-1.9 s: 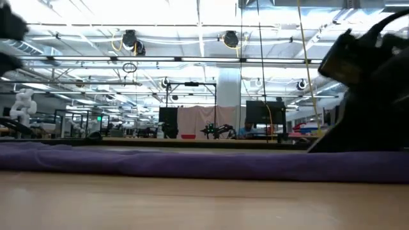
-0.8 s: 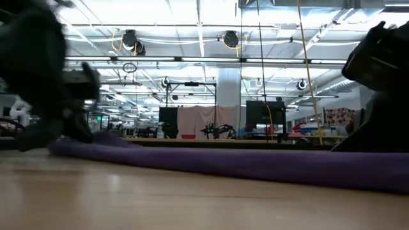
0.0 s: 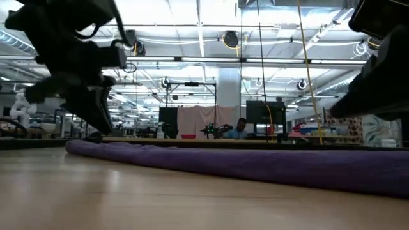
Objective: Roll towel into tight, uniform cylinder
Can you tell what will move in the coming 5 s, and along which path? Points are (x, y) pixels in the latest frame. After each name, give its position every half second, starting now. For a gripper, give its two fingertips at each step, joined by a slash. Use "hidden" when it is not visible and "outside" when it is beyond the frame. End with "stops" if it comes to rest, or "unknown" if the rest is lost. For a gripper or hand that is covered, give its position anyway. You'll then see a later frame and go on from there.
purple towel: (256, 165) (273, 169) (288, 173) (289, 173) (290, 174) (250, 171) (235, 169) (220, 170) (207, 170) (199, 171) (199, 171)
robot's left gripper: (109, 131)/(108, 132) (94, 159)/(92, 161) (114, 141)/(113, 142) (120, 126)/(120, 127) (144, 146)/(144, 147) (174, 137)/(174, 138) (147, 127)/(147, 126) (154, 144)/(154, 145) (173, 144)/(173, 144) (170, 117)/(170, 116) (144, 121)/(143, 121)
robot's right gripper: (333, 118)/(333, 118) (353, 189)/(353, 189) (325, 150)/(325, 150) (298, 105)/(298, 105) (295, 172)/(295, 172) (246, 179)/(246, 179) (232, 115)/(232, 115) (254, 173)/(254, 173) (226, 174)/(226, 174) (242, 119)/(242, 119) (198, 131)/(198, 131)

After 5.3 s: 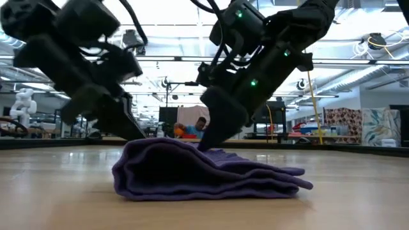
purple towel: (199, 171) (181, 174) (176, 173) (171, 172) (155, 166) (160, 167) (160, 167) (160, 167) (162, 169) (166, 170) (171, 169)
robot's left gripper: (145, 142)/(145, 143) (167, 147)/(167, 148) (179, 130)/(179, 130) (160, 152)/(159, 153) (168, 152)/(168, 153) (139, 92)/(136, 90) (124, 76)/(73, 75) (111, 114)/(24, 159) (115, 125)/(59, 160) (121, 149)/(72, 181) (98, 189)/(94, 192)
robot's right gripper: (197, 153)/(197, 153) (199, 154)/(199, 154) (197, 123)/(197, 123) (203, 144)/(203, 144) (194, 154)/(194, 154) (234, 110)/(234, 110) (220, 177)/(212, 166) (228, 186)/(217, 172) (228, 186)/(217, 173) (228, 186)/(217, 173) (262, 135)/(238, 131)

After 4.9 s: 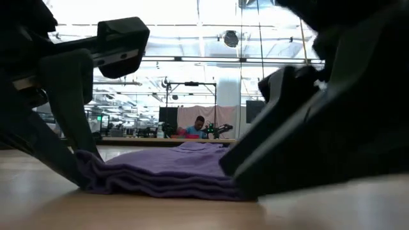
purple towel: (169, 171) (178, 162) (187, 153) (184, 152) (181, 149) (185, 140) (178, 142) (171, 138) (170, 140) (171, 145) (171, 145)
robot's left gripper: (98, 188)/(95, 191) (96, 165)/(91, 168) (136, 124)/(133, 126) (141, 122)/(138, 124) (140, 122)/(137, 124) (134, 121)/(126, 129) (135, 61)/(117, 68) (175, 117)/(171, 134) (176, 130)/(176, 131) (182, 138)/(182, 139) (183, 140)/(183, 140)
robot's right gripper: (237, 176)/(222, 164) (313, 136)/(270, 108) (289, 180)/(249, 139) (248, 196)/(224, 154) (232, 214)/(229, 209) (223, 141)/(223, 141) (205, 122)/(205, 123) (198, 118)/(198, 118) (202, 118)/(201, 119) (244, 136)/(231, 120) (217, 142)/(213, 126)

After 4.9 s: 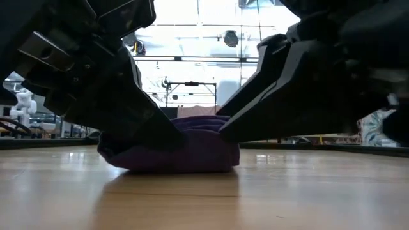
purple towel: (171, 145) (171, 146) (173, 145) (175, 141) (175, 141) (174, 141) (165, 142) (163, 151) (166, 162) (167, 166) (169, 163)
robot's left gripper: (181, 141)/(182, 141) (183, 142)/(183, 142) (181, 136)/(181, 137) (109, 108)/(71, 132) (138, 135)/(113, 166) (132, 147)/(130, 150) (90, 129)/(86, 128) (92, 142)/(90, 141) (38, 65)/(35, 61) (67, 189)/(66, 188) (97, 196)/(97, 195)
robot's right gripper: (221, 136)/(218, 120) (209, 140)/(209, 131) (210, 139)/(210, 138) (208, 122)/(208, 121) (203, 120)/(203, 120) (203, 120)/(203, 120) (224, 132)/(224, 133) (229, 131)/(228, 132) (278, 116)/(277, 118) (271, 198)/(267, 200) (312, 156)/(281, 156)

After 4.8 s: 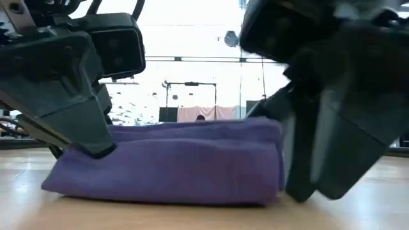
purple towel: (167, 164) (172, 163) (177, 162) (178, 160) (169, 159) (164, 165) (161, 167) (151, 167) (139, 168) (141, 166) (132, 162)
robot's left gripper: (80, 197)/(79, 196) (107, 195)/(107, 194) (110, 194)/(110, 193) (120, 181)/(119, 178) (115, 106)/(92, 87) (120, 107)/(55, 128) (133, 164)/(93, 195) (110, 203)/(108, 205) (97, 182)/(95, 181) (97, 181)/(96, 180) (107, 175)/(101, 173)
robot's right gripper: (312, 192)/(290, 197) (345, 87)/(271, 75) (255, 158)/(235, 132) (229, 168)/(228, 167) (219, 166)/(219, 166) (208, 178)/(208, 178) (205, 176)/(205, 177) (206, 132)/(205, 149) (283, 100)/(249, 91) (220, 175)/(207, 148) (207, 190)/(205, 181)

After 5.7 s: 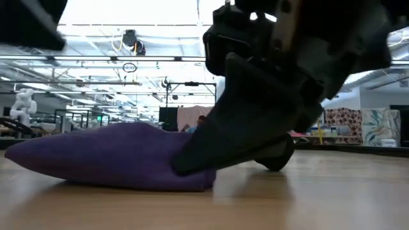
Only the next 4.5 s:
purple towel: (118, 157) (121, 157) (121, 158) (120, 160) (117, 164) (109, 164) (104, 156) (104, 144) stops
robot's left gripper: (66, 48)/outside (106, 136)/(48, 179) (76, 194)/(71, 197) (61, 195)/(58, 196) (76, 202)/(75, 201) (94, 195)/(92, 193) (24, 199)/outside (36, 95)/outside (71, 129)/(1, 170) (60, 103)/outside
robot's right gripper: (191, 200)/(191, 200) (189, 196)/(189, 196) (187, 186)/(190, 194) (209, 90)/(205, 98) (192, 165)/(188, 146) (181, 188)/(184, 185) (174, 197)/(175, 197) (176, 199)/(177, 200) stops

